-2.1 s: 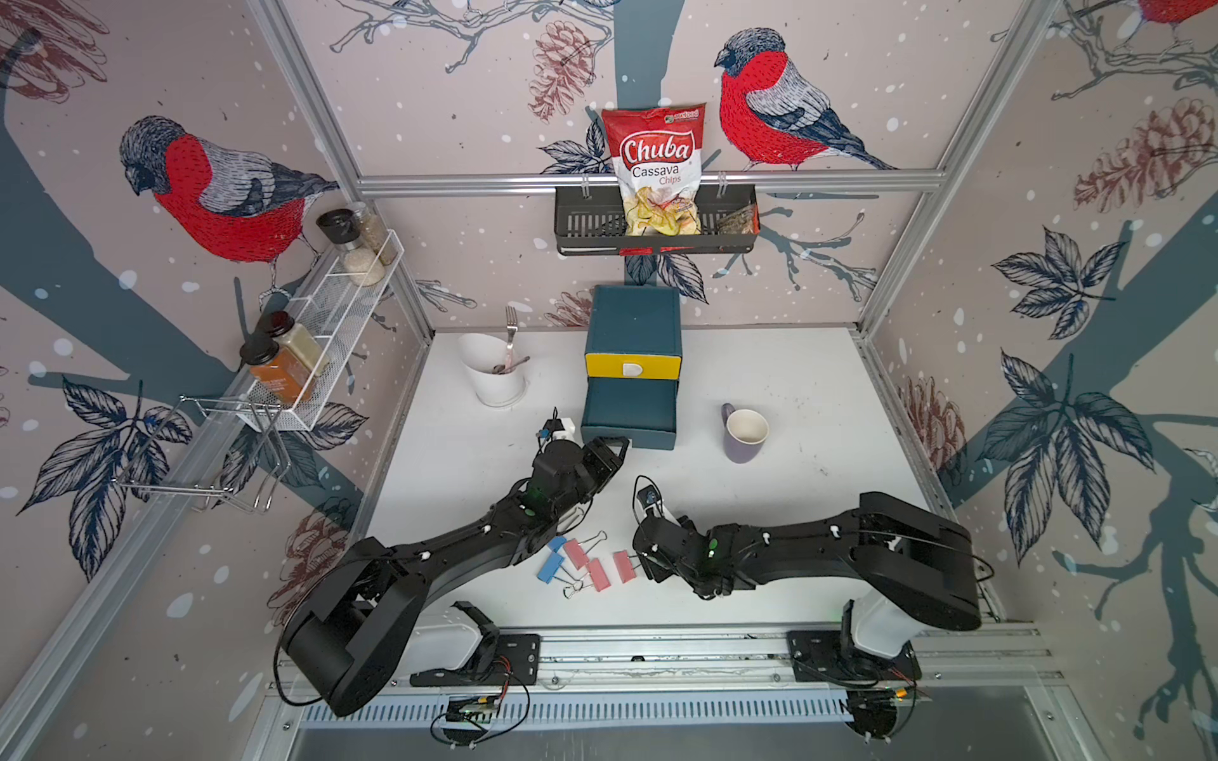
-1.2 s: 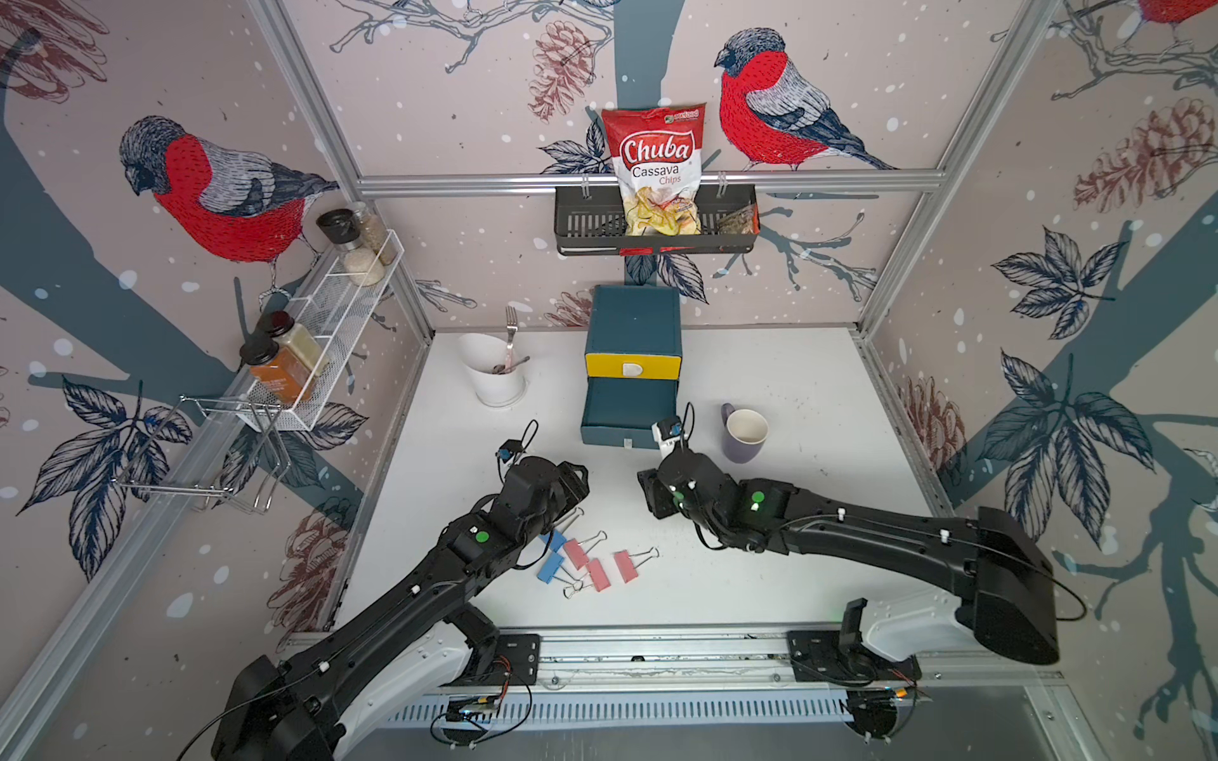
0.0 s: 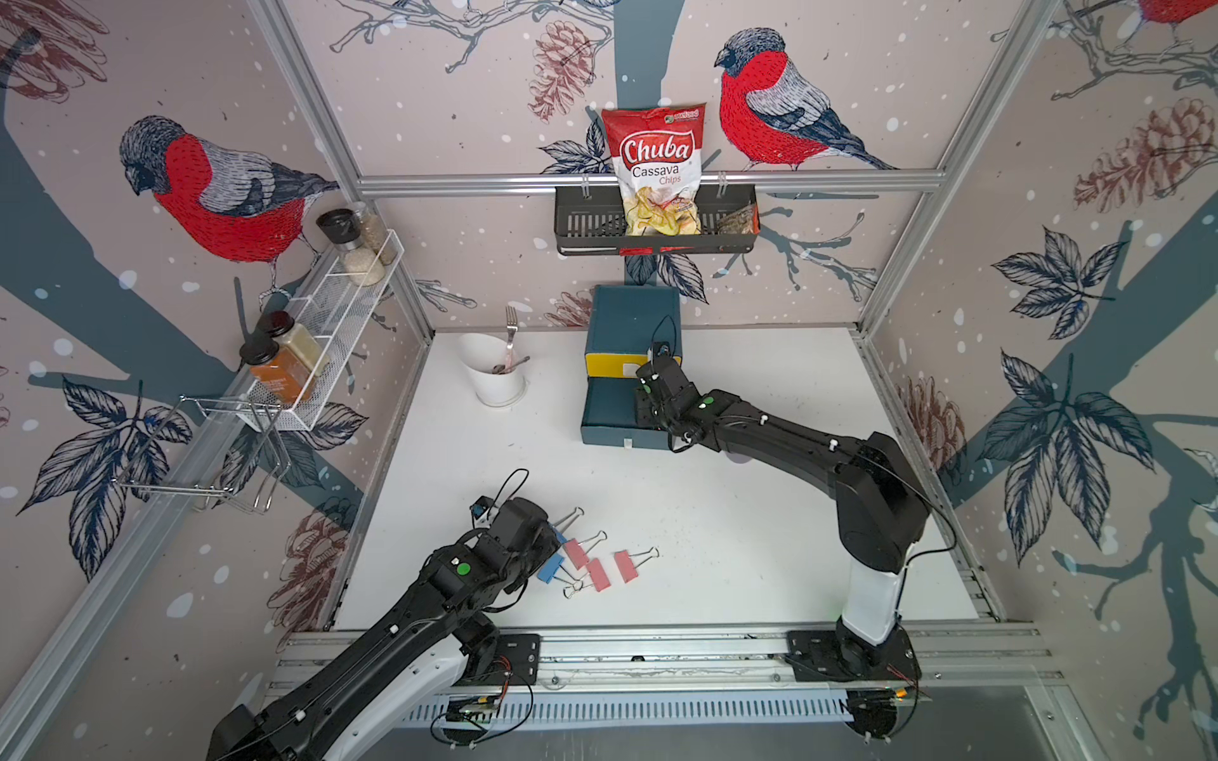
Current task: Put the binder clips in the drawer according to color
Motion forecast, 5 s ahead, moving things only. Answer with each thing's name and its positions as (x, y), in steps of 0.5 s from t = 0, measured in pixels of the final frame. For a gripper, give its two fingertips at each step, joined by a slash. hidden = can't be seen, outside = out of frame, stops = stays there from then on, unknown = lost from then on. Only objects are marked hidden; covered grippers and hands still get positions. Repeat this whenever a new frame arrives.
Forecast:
blue binder clip: (554, 569) (554, 569) (554, 569) (554, 569) (554, 569) (554, 569) hidden hidden hidden hidden (632, 417)
robot's left gripper: (529, 557)/(553, 533) (530, 564)/(554, 540) (534, 581)/(556, 553) (540, 589)/(562, 557) (540, 587)/(563, 554) (539, 587)/(557, 561) (567, 553)/(584, 529) (619, 433)/(637, 413) (627, 411)/(644, 393) (615, 408)/(641, 380) (536, 512)/(567, 485)
robot's right gripper: (636, 398)/(660, 396) (633, 395)/(666, 393) (648, 399)/(685, 396) (671, 440)/(708, 434) (672, 463)/(709, 456) (672, 468)/(708, 461) (674, 468)/(710, 462) (686, 487)/(718, 481) (684, 499)/(715, 493) stops

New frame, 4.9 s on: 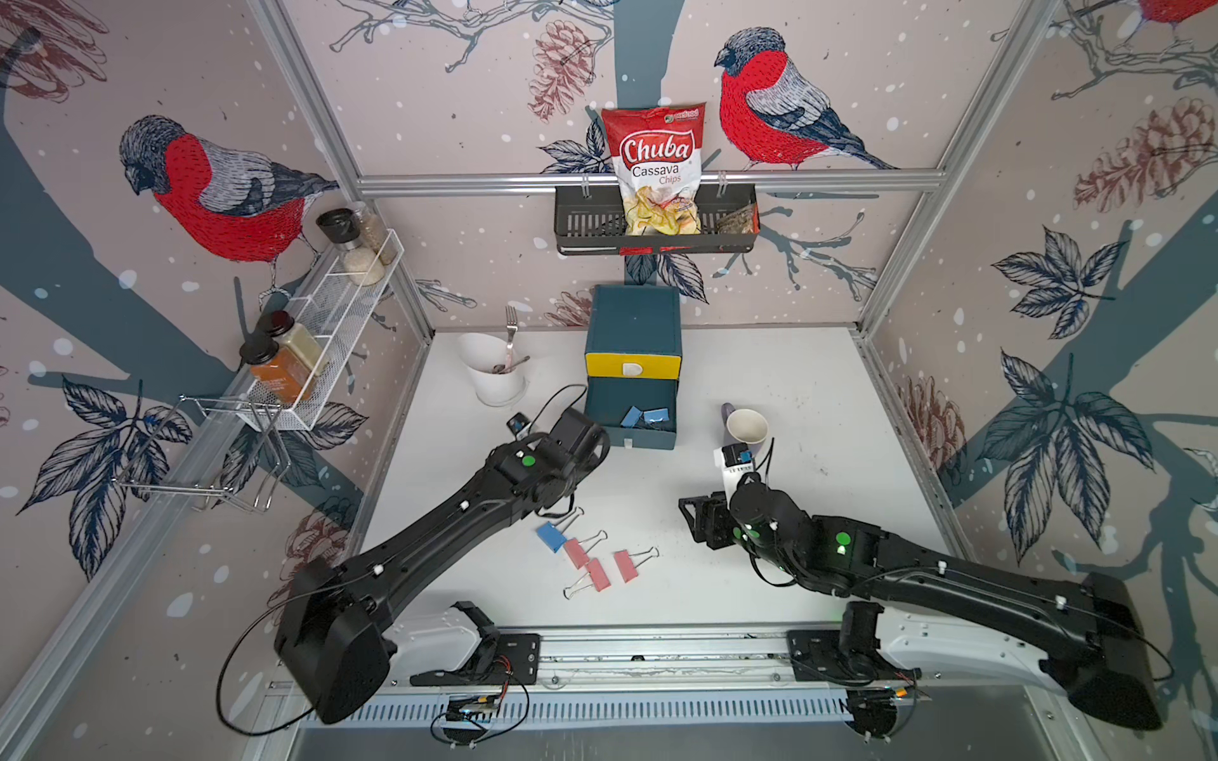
blue binder clip: (554, 535) hidden hidden (554, 538) (554, 538) (554, 538) (553, 540) (554, 541) (575, 506) (612, 439) (630, 417)
robot's left gripper: (552, 481)/(582, 454) (534, 558)/(565, 532) (539, 557)/(568, 529) (529, 544)/(556, 513) (530, 547)/(552, 522) (529, 548)/(547, 526) (529, 549)/(544, 529) (530, 546)/(541, 530) (557, 521)/(566, 505) (600, 416)/(609, 403) (611, 410)/(623, 396)

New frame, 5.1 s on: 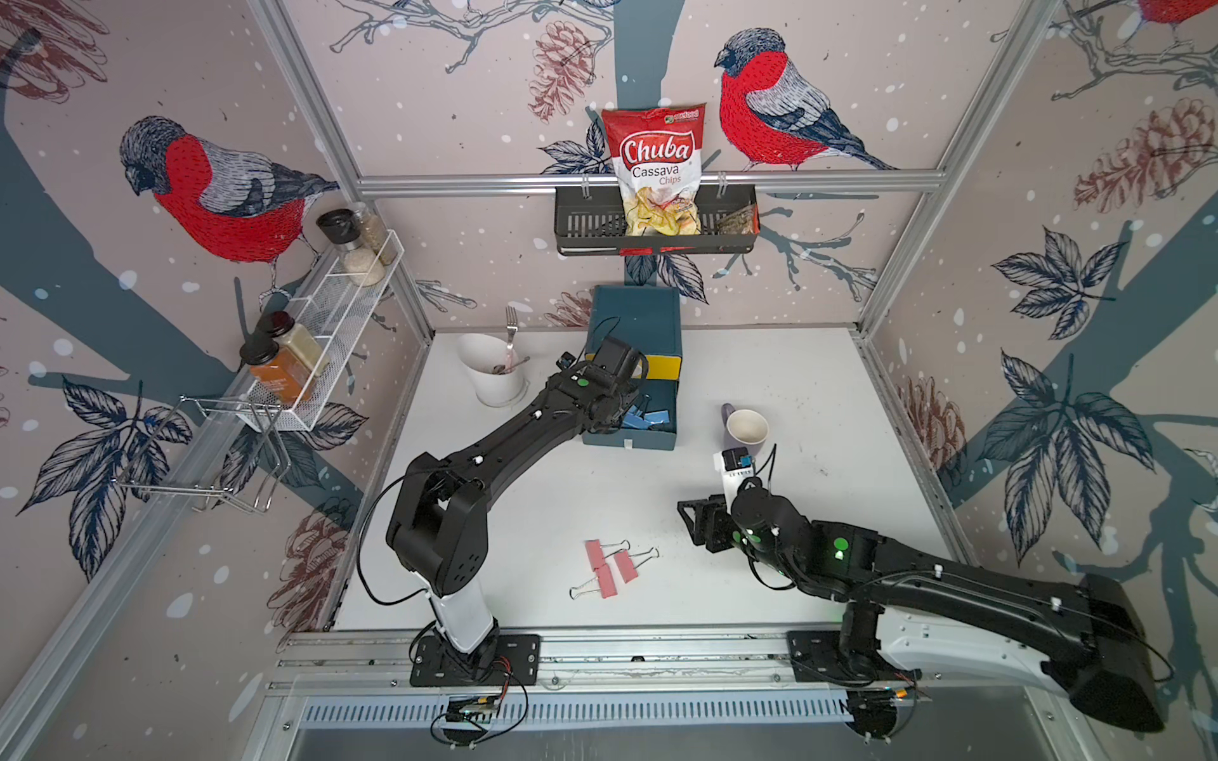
blue binder clip: (653, 415) (653, 415) (653, 415) (658, 394) (658, 380) hidden hidden hidden hidden hidden hidden
blue binder clip: (632, 417) hidden (632, 417) (634, 394) (636, 380) hidden hidden hidden hidden hidden hidden
blue binder clip: (634, 413) hidden (630, 413) (634, 392) (634, 379) hidden hidden hidden hidden hidden hidden
teal middle drawer: (630, 411) (630, 411) (630, 411) (634, 388) (634, 374) stops
teal bottom drawer: hidden hidden hidden hidden (636, 386) (636, 386) (636, 386) (636, 386) (636, 386) (636, 400) (636, 419)
robot's left gripper: (610, 407)/(623, 393) (612, 419)/(629, 403) (617, 449)/(629, 438) (632, 418)/(637, 413) (634, 398)/(635, 396) (632, 387)/(633, 385) (621, 401)/(626, 391) (630, 425)/(634, 413) (640, 413)/(640, 411) (638, 420)/(639, 419) (641, 454)/(642, 453)

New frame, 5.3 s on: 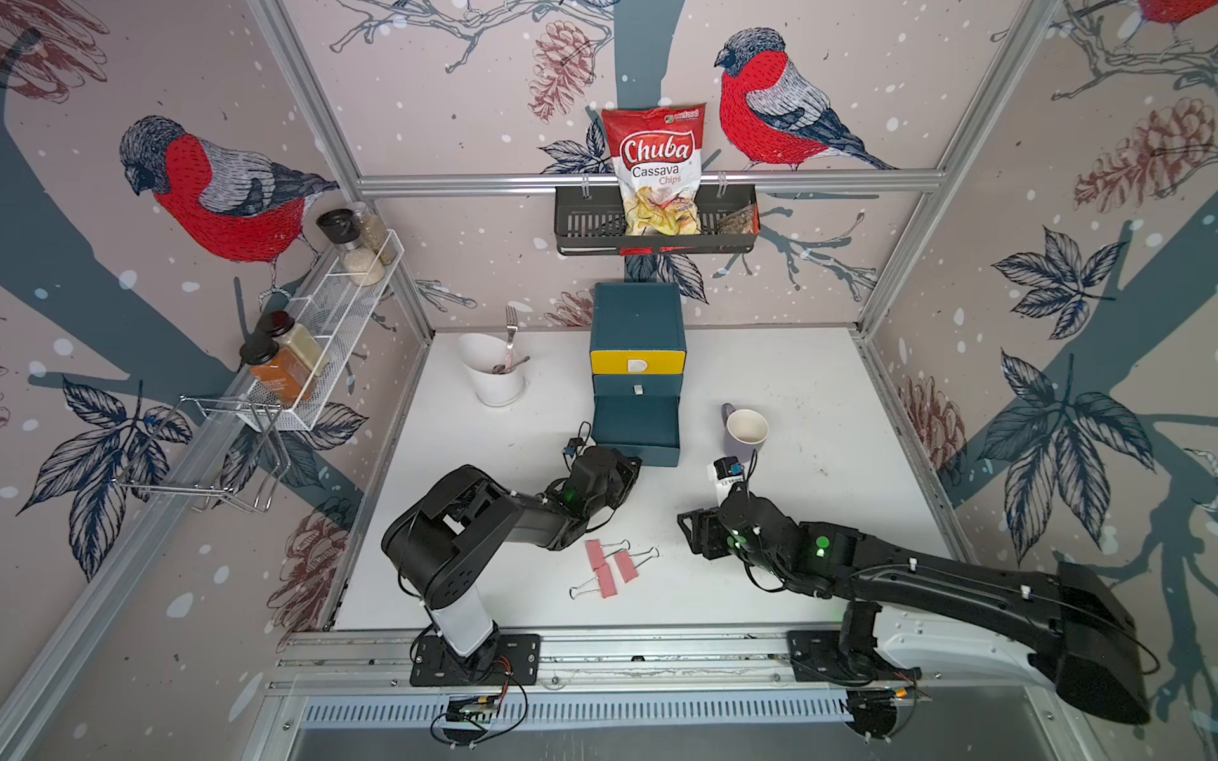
pink binder clip: (601, 582) (601, 582) (601, 582) (601, 582) hidden hidden hidden (626, 537) (645, 440) (653, 417) (656, 427)
robot's left gripper: (639, 462)/(640, 461) (637, 464)/(646, 448) (588, 467)/(602, 447) (534, 482)/(550, 461) (535, 482)/(551, 460) (536, 480)/(551, 459) (536, 480)/(551, 459) (544, 489)/(561, 469) (557, 520)/(579, 502) (569, 547)/(594, 530) (573, 557)/(598, 540)
robot's right gripper: (678, 519)/(708, 513) (659, 540)/(689, 528) (598, 596)/(627, 576) (592, 612)/(618, 594) (595, 601)/(620, 584) (595, 595)/(615, 582) (599, 592)/(613, 582) (611, 571)/(624, 563) (645, 438)/(658, 436) (654, 426)/(666, 425) (647, 427)/(671, 425)

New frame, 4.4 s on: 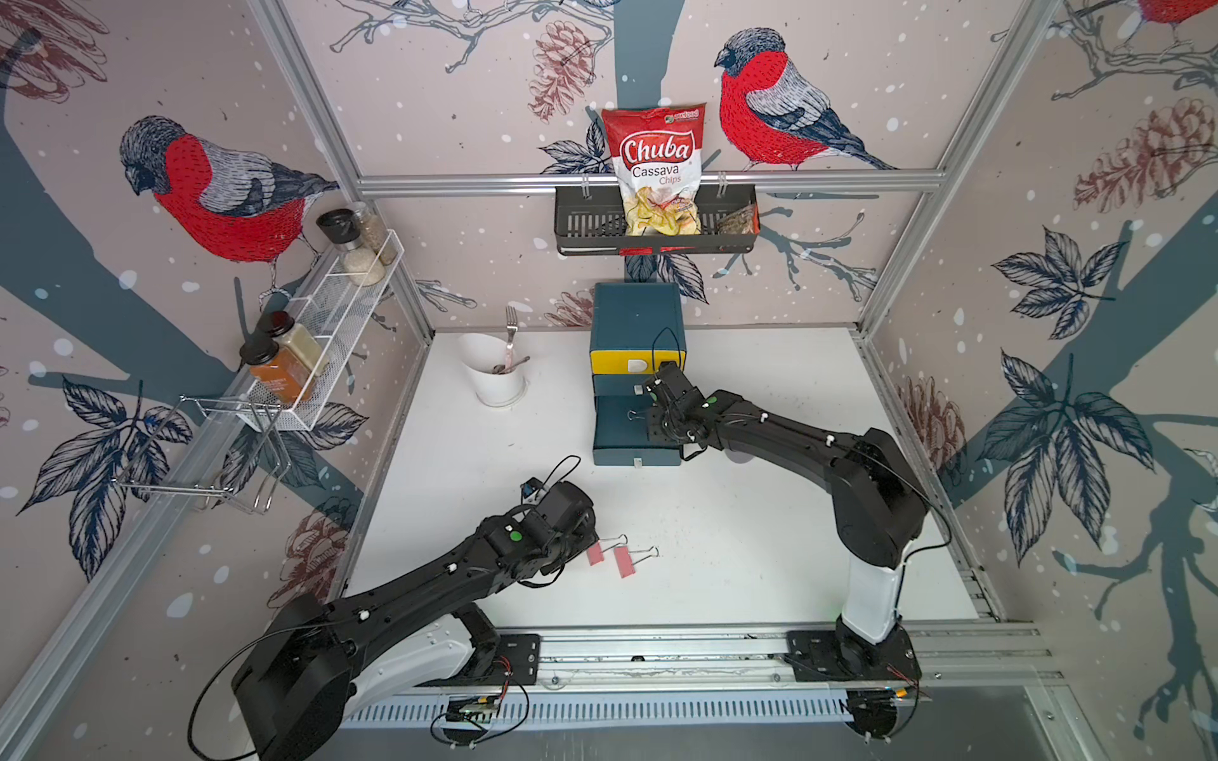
pink binder clip: (598, 548) (598, 548) (598, 548) (598, 548) (598, 548) (598, 548) (598, 548) (601, 556) (624, 506) (625, 469) (626, 439)
robot's left gripper: (569, 545)/(592, 527) (572, 558)/(598, 541) (581, 546)/(606, 530) (581, 546)/(602, 533) (585, 538)/(598, 531) (586, 541)/(604, 533) (589, 541)/(603, 535) (590, 543)/(603, 538) (609, 494)/(621, 488) (613, 425)/(625, 419) (609, 424)/(620, 418)
robot's right gripper: (652, 424)/(665, 423) (649, 428)/(672, 426) (655, 422)/(681, 419) (677, 465)/(704, 460) (675, 494)/(701, 488) (680, 497)/(706, 492) (685, 499)/(710, 493) (686, 503)/(711, 498) (688, 513)/(712, 508) (684, 529)/(709, 524) (652, 576)/(677, 562)

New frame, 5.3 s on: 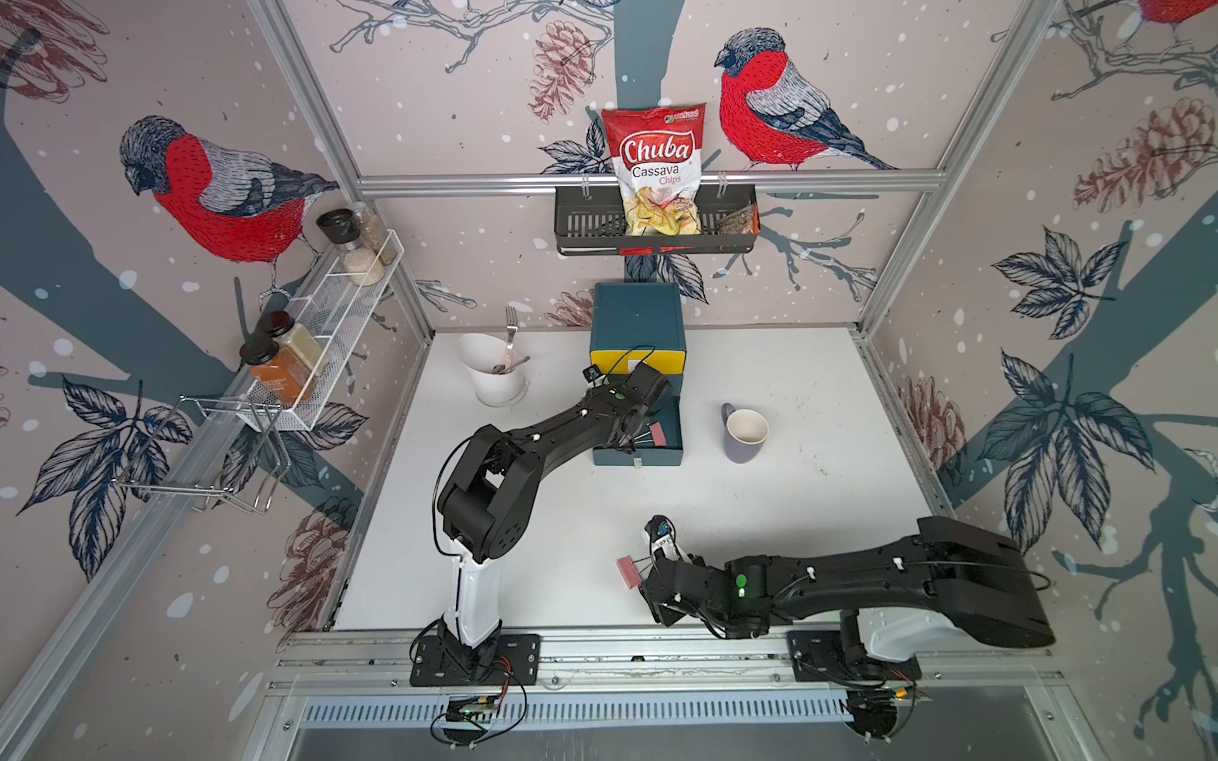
pink binder clip: (632, 569) (632, 569) hidden hidden hidden hidden (647, 486) (655, 416) (648, 422) (644, 433) (641, 439)
robot's left gripper: (610, 423)/(620, 417) (608, 423)/(618, 417) (607, 419)/(621, 411) (600, 415)/(621, 402) (579, 428)/(600, 412) (558, 468)/(581, 451) (550, 526)/(569, 508) (575, 537)/(594, 521) (589, 537)/(606, 523) (595, 535)/(612, 522) (595, 529)/(612, 515)
robot's right gripper: (640, 589)/(665, 573) (625, 596)/(651, 579) (619, 588)/(645, 572) (617, 584)/(642, 569) (622, 579)/(638, 570) (632, 577)/(645, 569) (646, 495)/(659, 492) (648, 428)/(660, 427) (644, 429)/(656, 429) (636, 431)/(657, 431) (635, 421)/(657, 420)

